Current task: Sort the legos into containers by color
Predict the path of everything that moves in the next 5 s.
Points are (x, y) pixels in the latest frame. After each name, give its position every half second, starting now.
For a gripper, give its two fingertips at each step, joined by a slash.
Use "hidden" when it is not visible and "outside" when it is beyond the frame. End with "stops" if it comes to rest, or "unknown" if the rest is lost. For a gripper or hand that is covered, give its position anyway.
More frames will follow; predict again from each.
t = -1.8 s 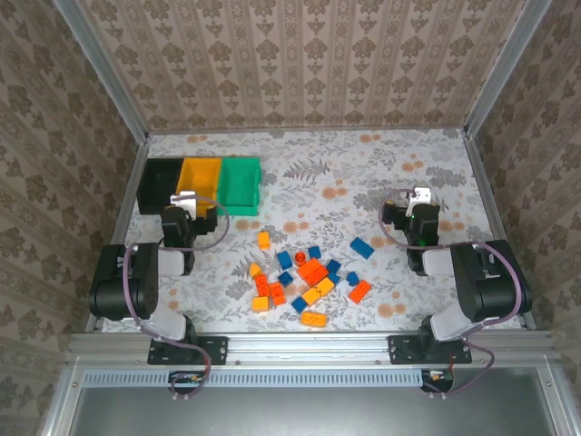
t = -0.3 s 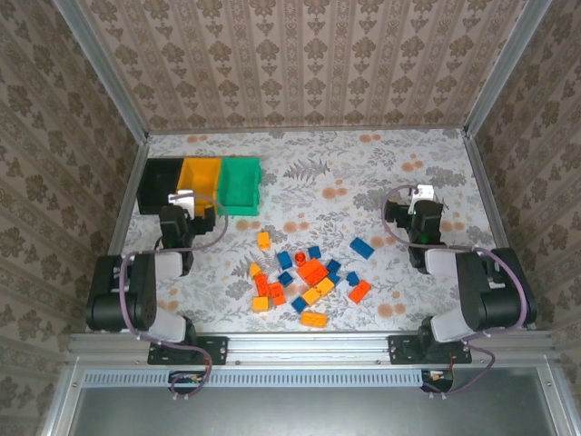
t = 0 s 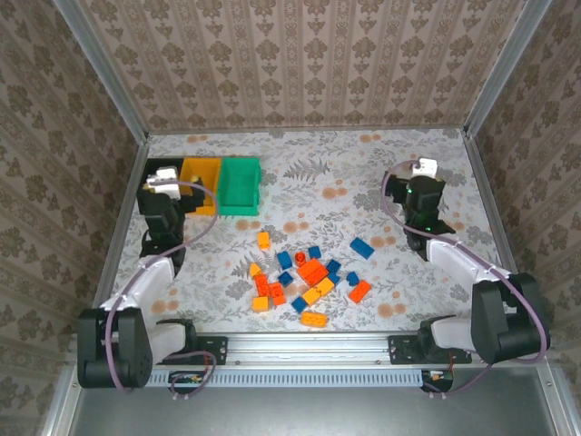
black, yellow and green joined bins: (200, 185) (200, 185) (200, 185) (197, 185) (232, 188) (276, 192) (295, 196) stops
robot's left gripper: (156, 182)/(191, 177) (142, 195)/(162, 171) (194, 181)/(217, 173) (203, 182)/(221, 179) (224, 190)/(231, 190) (293, 196)/(300, 196) (308, 203)/(316, 203) (308, 195)/(336, 193) (263, 208)/(296, 210) (254, 216)/(287, 217) (247, 216)/(280, 217)
robot's right gripper: (393, 173)/(428, 178) (361, 174)/(389, 187) (345, 188)/(374, 198) (347, 186)/(376, 195) (353, 184)/(383, 194) (369, 190)/(398, 202) (376, 193)/(405, 206) (374, 207)/(404, 221) (352, 236)/(382, 249) (350, 240)/(380, 252) (356, 244)/(378, 252)

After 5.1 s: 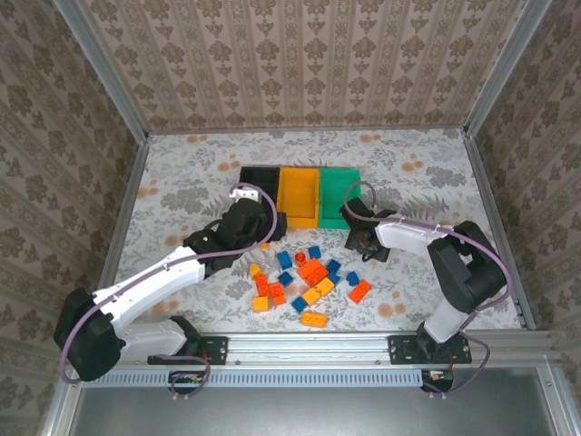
yellow curved brick: (263, 240) (263, 240) (263, 240) hidden hidden hidden hidden hidden (267, 197) stops
robot's left gripper: (245, 216)/(278, 216) (233, 217)/(267, 216) (224, 234)/(257, 230) (230, 235)/(260, 235) (245, 235)/(269, 237) (253, 239)/(264, 240) (248, 209)/(258, 208) (245, 189)/(262, 186) (274, 213)/(298, 217) (293, 250)/(309, 258) (293, 254)/(306, 260)
robot's right gripper: (357, 244)/(378, 252) (342, 219)/(364, 223) (329, 192)/(354, 196) (331, 197)/(359, 201) (338, 206)/(366, 210) (341, 198)/(370, 204) (343, 204)/(371, 209) (344, 206)/(373, 212) (346, 211)/(375, 217) (350, 211)/(379, 218) (354, 210)/(383, 217)

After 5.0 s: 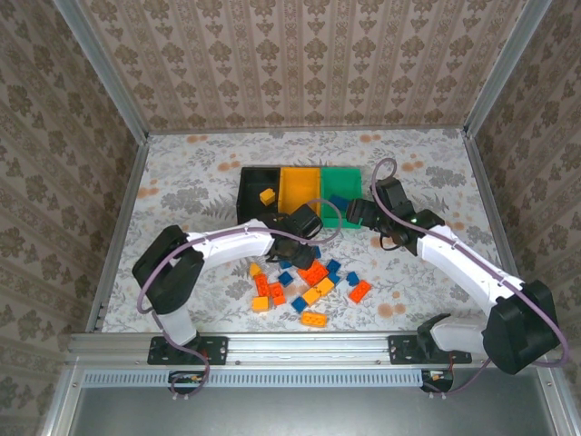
small blue brick: (352, 278) (352, 278) (352, 278) (352, 278) (352, 278) (352, 278) hidden hidden hidden (330, 211) (330, 211)
robot's left gripper: (293, 254)/(306, 260) (296, 255)/(304, 259) (293, 195)/(303, 198) (293, 184)/(311, 188) (288, 182)/(320, 192) (260, 222)/(291, 228) (244, 228)/(277, 231) (232, 238)/(264, 238) (223, 242)/(256, 240) stops
robot's right gripper: (354, 210)/(383, 217) (356, 211)/(384, 218) (359, 211)/(387, 219) (357, 218)/(384, 225) (342, 259)/(363, 259) (347, 277)/(359, 276) (346, 250)/(353, 249) (344, 196)/(351, 197) (342, 202)/(365, 207) (353, 282)/(378, 286) (352, 293)/(376, 297)

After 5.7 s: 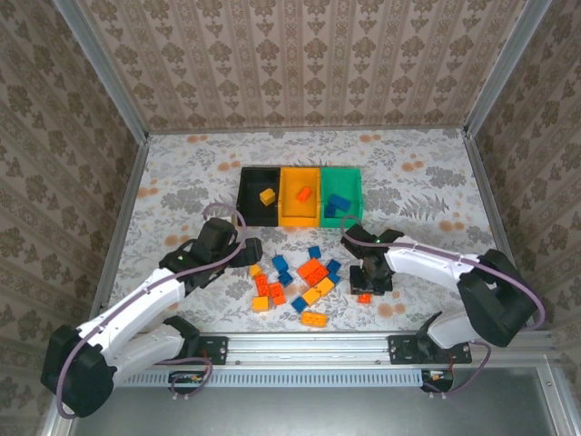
long orange brick: (364, 292) hidden (306, 207) stops
small yellow brick: (255, 270) (255, 270) (255, 270) hidden hidden hidden hidden hidden (252, 193) stops
robot's left gripper: (224, 250)/(255, 246) (226, 250)/(257, 246) (228, 255)/(258, 254) (244, 265)/(264, 266) (251, 266)/(260, 267) (247, 197)/(257, 196) (246, 184)/(271, 182) (253, 206)/(286, 211) (239, 233)/(271, 236) (233, 237)/(266, 238) (233, 241)/(266, 242)
robot's right gripper: (358, 292)/(368, 293) (310, 206)/(320, 206) (291, 183)/(314, 182) (298, 186)/(322, 186) (306, 184)/(330, 185) (321, 202)/(345, 204) (327, 230)/(351, 231) (323, 261)/(346, 259) (338, 262)/(356, 261) (338, 268)/(357, 268) (343, 259)/(353, 259)

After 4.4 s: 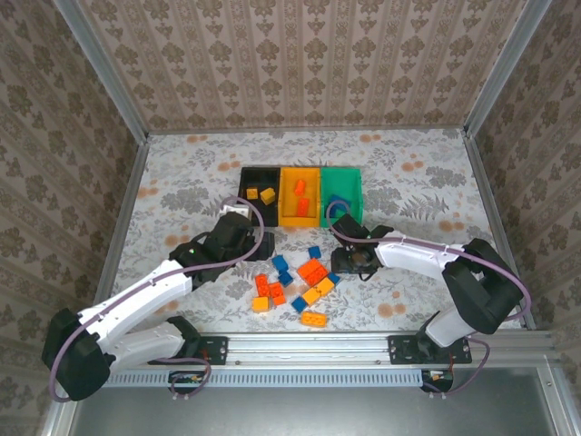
rounded blue brick: (280, 263) (280, 263) (280, 263) (280, 263) (280, 263) hidden hidden hidden (345, 190) stops
robot's left gripper: (234, 236)/(267, 238) (233, 240)/(265, 241) (231, 249)/(263, 250) (229, 251)/(261, 252) (258, 250)/(286, 257) (268, 260)/(286, 267) (279, 245)/(293, 251) (327, 187)/(340, 192) (322, 180)/(350, 189) (270, 220)/(301, 229) (251, 235)/(283, 241)
robot's right gripper: (339, 266)/(358, 266) (345, 267)/(355, 267) (337, 200)/(347, 201) (328, 188)/(349, 191) (330, 209)/(353, 212) (335, 209)/(357, 213) (343, 210)/(365, 215) (366, 222)/(389, 230) (362, 227)/(386, 233) (327, 269)/(348, 265) (331, 277)/(347, 273)

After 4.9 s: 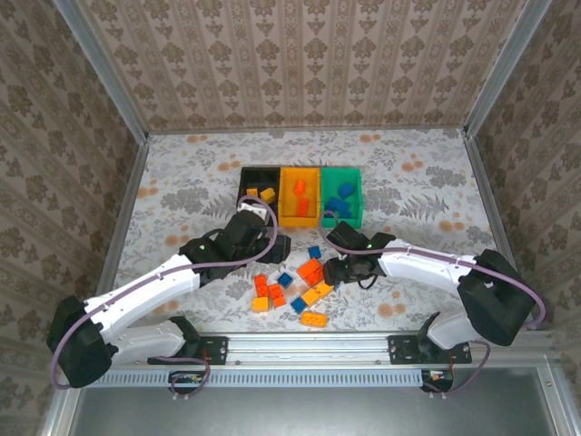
small blue brick: (334, 282) (347, 280) hidden hidden hidden hidden hidden hidden hidden (334, 203) (334, 203)
long orange brick: (261, 285) (261, 285) (261, 285) (261, 285) (261, 285) (261, 285) (262, 287) (262, 289) (263, 276) (286, 223) (297, 192)
robot's left gripper: (252, 236)/(284, 242) (249, 235)/(281, 239) (248, 236)/(280, 241) (246, 238)/(279, 242) (246, 241)/(278, 245) (251, 255)/(278, 260) (253, 277)/(274, 281) (251, 284)/(269, 287) (256, 282)/(264, 284) (285, 204)/(293, 206) (290, 182)/(309, 186)
robot's right gripper: (330, 277)/(348, 273) (344, 272)/(359, 270) (343, 278)/(361, 275) (345, 269)/(353, 268) (338, 195)/(346, 196) (328, 193)/(350, 196) (331, 203)/(353, 206) (332, 203)/(354, 206) (333, 201)/(356, 204) (341, 207)/(363, 211) (344, 211)/(367, 216)

